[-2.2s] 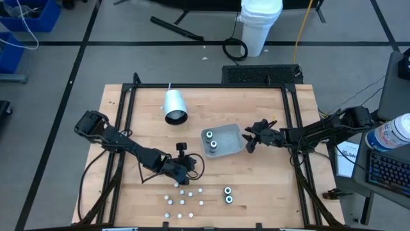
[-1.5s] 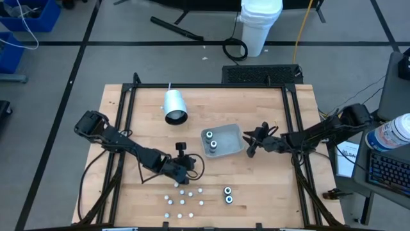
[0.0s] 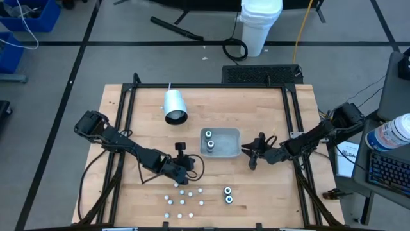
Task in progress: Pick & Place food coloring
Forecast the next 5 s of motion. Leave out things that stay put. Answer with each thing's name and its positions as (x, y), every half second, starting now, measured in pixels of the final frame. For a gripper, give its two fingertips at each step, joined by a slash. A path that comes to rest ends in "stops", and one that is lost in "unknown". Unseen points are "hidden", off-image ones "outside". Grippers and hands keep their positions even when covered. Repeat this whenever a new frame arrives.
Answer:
robot's left gripper: (196, 159)/(196, 160) (194, 160)/(194, 160) (193, 163)/(193, 164) (193, 164)/(193, 166) (193, 166)/(193, 168) stops
robot's right gripper: (239, 149)/(240, 147) (241, 156)/(242, 153) (249, 181)/(249, 178) (249, 204)/(248, 200) (248, 220)/(248, 219) (243, 210)/(243, 209) (241, 206)/(243, 196) (233, 204)/(235, 193) (230, 205)/(231, 194) stops

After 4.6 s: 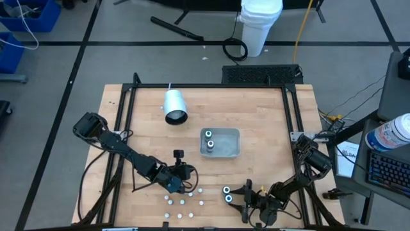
robot's left gripper: (195, 167)/(195, 169) (195, 167)/(195, 169) (195, 167)/(195, 169) (195, 167)/(195, 169) (200, 174)/(200, 176) (204, 181)/(204, 183) (214, 195)/(213, 195) (218, 191)/(218, 191) stops
robot's right gripper: (228, 203)/(230, 192) (227, 205)/(228, 195) (227, 204)/(228, 196) (227, 202)/(228, 198) (229, 201)/(230, 197) (231, 196)/(231, 193) (231, 197)/(231, 195) (231, 197)/(232, 191) (226, 197)/(228, 188) (226, 196)/(228, 187) (224, 193)/(225, 184)

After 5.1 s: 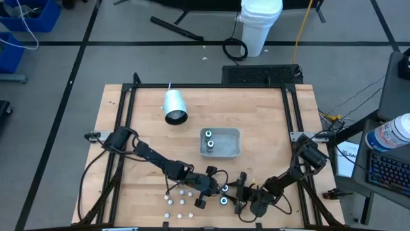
dark food coloring bottle: (225, 189) (224, 187) (225, 188) (226, 187) (228, 182) (228, 169) (223, 148) (225, 146) (227, 157) (229, 168) (230, 175)
robot's left gripper: (220, 193)/(220, 193) (221, 191)/(221, 191) (220, 191)/(220, 191) (220, 193)/(219, 194) (216, 190)/(216, 191) (206, 190)/(206, 190) (203, 189)/(203, 190) (204, 187)/(204, 189) (215, 192)/(215, 194) (226, 175)/(225, 185) (231, 168)/(230, 181)
robot's right gripper: (223, 192)/(225, 183) (221, 192)/(223, 183) (221, 192)/(222, 183) (220, 190)/(221, 183) (223, 187)/(225, 180) (222, 168)/(224, 161) (219, 148)/(221, 142) (219, 149)/(221, 143) (224, 173)/(224, 166) (226, 179)/(227, 172) (221, 176)/(222, 169)

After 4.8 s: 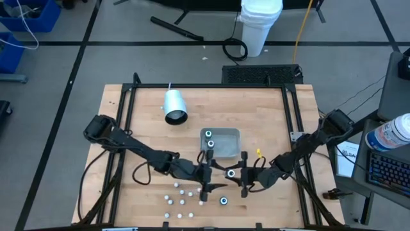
dark food coloring bottle: (231, 175) (229, 176) (228, 177) (227, 179) (227, 180) (226, 180) (226, 181) (226, 175) (219, 148) (219, 140) (222, 142)
robot's left gripper: (230, 170)/(228, 184) (231, 169)/(230, 179) (231, 173)/(230, 179) (231, 176)/(229, 182) (230, 176)/(228, 182) (230, 176)/(228, 183) (230, 174)/(226, 189) (202, 201)/(200, 205) (195, 199)/(195, 199) stops
robot's right gripper: (224, 176)/(224, 169) (221, 178)/(221, 171) (221, 178)/(221, 171) (220, 181)/(220, 170) (220, 182)/(219, 172) (220, 182)/(220, 176) (220, 183)/(220, 176) (219, 172)/(220, 166) (213, 144)/(214, 139) (213, 140)/(215, 134) (219, 141)/(220, 136)

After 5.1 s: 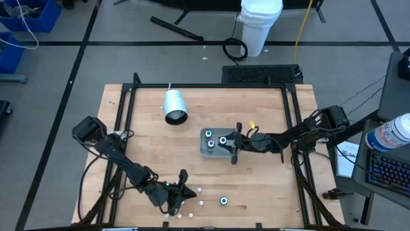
robot's left gripper: (198, 195)/(197, 196) (197, 197)/(197, 198) (197, 197)/(197, 198) (197, 197)/(197, 198) (197, 197)/(197, 198) (198, 197)/(197, 198) (198, 197)/(198, 198) (199, 196)/(198, 197) (203, 187)/(202, 188) (202, 191)/(201, 193) (202, 193)/(201, 194)
robot's right gripper: (217, 143)/(218, 138) (214, 145)/(216, 140) (213, 147)/(215, 142) (213, 147)/(215, 142) (214, 148)/(216, 141) (222, 142)/(224, 134) (239, 164)/(238, 155) (245, 161)/(245, 157) (245, 161)/(245, 160) stops

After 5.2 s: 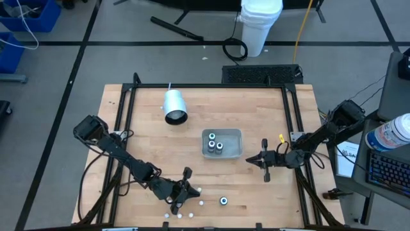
robot's left gripper: (201, 195)/(201, 196) (202, 195)/(201, 197) (203, 190)/(203, 192) (205, 188)/(204, 190) (204, 180)/(203, 181) (204, 172)/(204, 173) (204, 186)/(203, 187) (202, 193)/(201, 194) (198, 173)/(198, 174) (195, 175)/(195, 176) (185, 158)/(185, 158)
robot's right gripper: (245, 160)/(245, 160) (245, 160)/(245, 160) (245, 160)/(245, 160) (245, 160)/(245, 160) (245, 158)/(245, 158) (246, 151)/(246, 151) (245, 153)/(245, 153) (245, 153)/(245, 153) (243, 156)/(243, 156) (233, 149)/(233, 149) (231, 159)/(231, 159)

